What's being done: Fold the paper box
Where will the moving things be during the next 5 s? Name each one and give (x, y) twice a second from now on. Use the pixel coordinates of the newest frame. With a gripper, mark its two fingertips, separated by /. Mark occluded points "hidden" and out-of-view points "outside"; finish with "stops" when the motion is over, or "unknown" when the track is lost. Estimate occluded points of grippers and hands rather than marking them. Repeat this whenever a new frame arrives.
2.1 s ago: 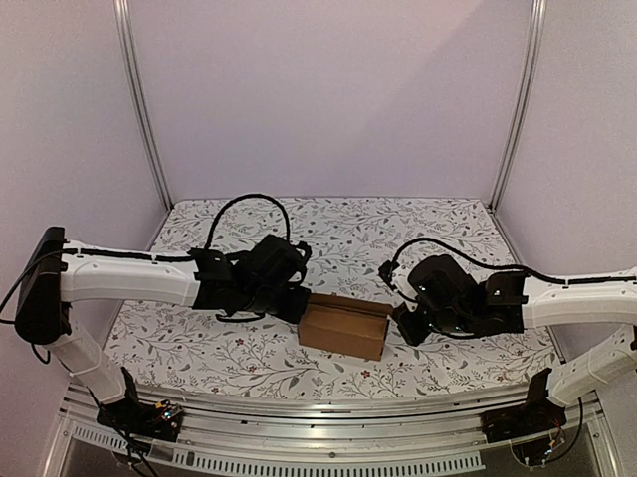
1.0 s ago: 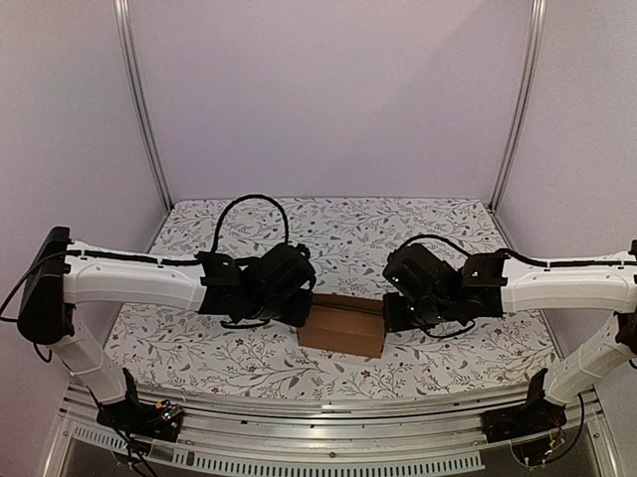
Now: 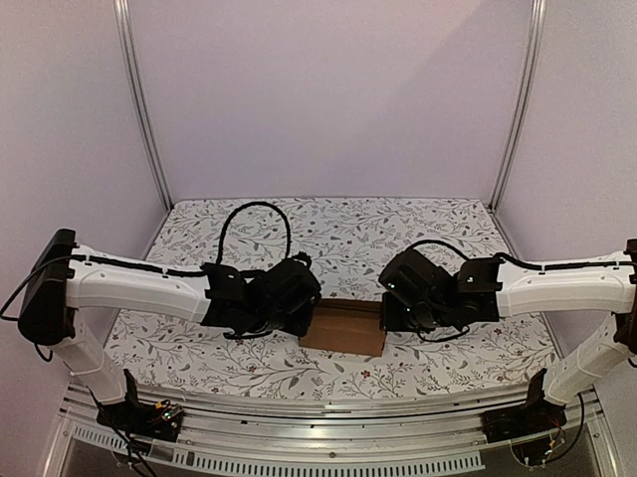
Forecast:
brown paper box: (343, 327) (343, 329) (343, 331) (353, 335) (357, 339) (359, 343) (361, 347) (362, 350) (362, 352) stops
robot's left gripper: (301, 313)/(302, 313) (301, 317)/(301, 317) (302, 318)/(303, 318) (310, 321)/(310, 322) (312, 322)/(313, 322) (312, 324)/(318, 326) (303, 340)/(326, 347) (299, 352)/(311, 357) (329, 323)/(329, 323) (323, 341)/(324, 341) (322, 343)/(322, 343)
robot's right gripper: (384, 317)/(385, 317) (382, 326)/(383, 326) (379, 331)/(388, 330) (391, 323)/(410, 321) (387, 292)/(388, 292) (374, 309)/(375, 309) (376, 317)/(376, 317) (374, 318)/(375, 318) (374, 318)/(374, 318) (371, 321)/(372, 321) (383, 306)/(383, 306)

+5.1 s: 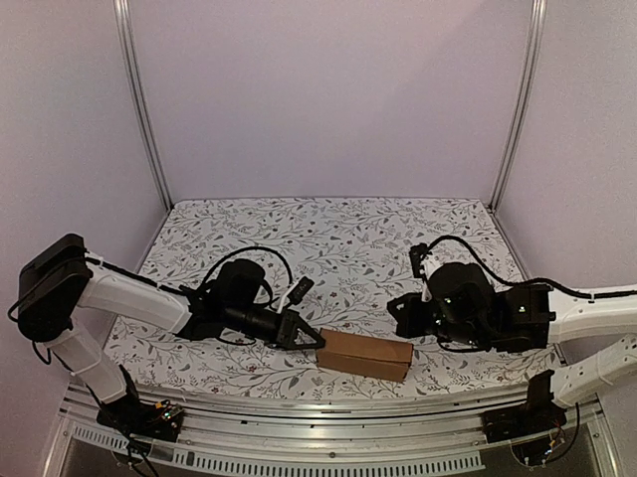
brown paper box: (364, 355) (364, 355) (364, 355) (360, 352) (354, 348) (351, 347) (351, 347) (351, 346) (344, 337) (333, 324) (328, 318)
robot's left gripper: (322, 343)/(322, 343) (322, 344)/(322, 343) (322, 343)/(323, 343) (322, 340)/(322, 340) (316, 337)/(316, 337) (296, 330)/(296, 330) (305, 284)/(305, 284) (322, 300)/(323, 300) (317, 314)/(317, 314) (306, 319)/(306, 319) (309, 311)/(309, 311)
robot's right gripper: (389, 306)/(389, 306) (405, 332)/(405, 332) (397, 348)/(398, 348) (398, 349)/(398, 349) (386, 340)/(387, 340) (383, 333)/(383, 333) (370, 349)/(370, 349) (378, 371)/(378, 371) (362, 346)/(363, 345) (346, 326)/(346, 325) (360, 327)/(361, 327)

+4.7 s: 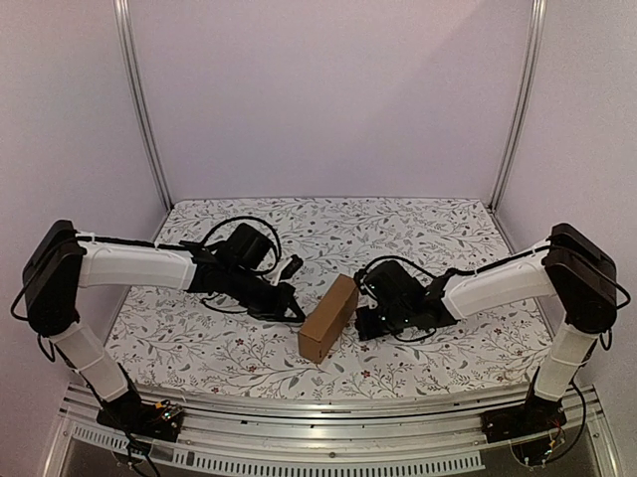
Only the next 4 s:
brown paper box: (328, 318) (328, 318) (324, 313) (315, 307) (321, 312) stops
robot's left gripper: (303, 319)/(303, 319) (315, 304)/(315, 304) (318, 301)/(318, 301) (312, 296)/(313, 296) (320, 298)/(321, 298) (323, 293)/(323, 293) (289, 252)/(312, 253) (217, 224)/(255, 229) (165, 246)/(201, 248)
robot's right gripper: (356, 325)/(356, 325) (355, 326)/(356, 326) (335, 319)/(335, 320) (325, 315)/(325, 315) (352, 316)/(353, 317) (381, 301)/(383, 301) (381, 279)/(419, 271) (450, 243)/(489, 246) (489, 242)/(525, 252)

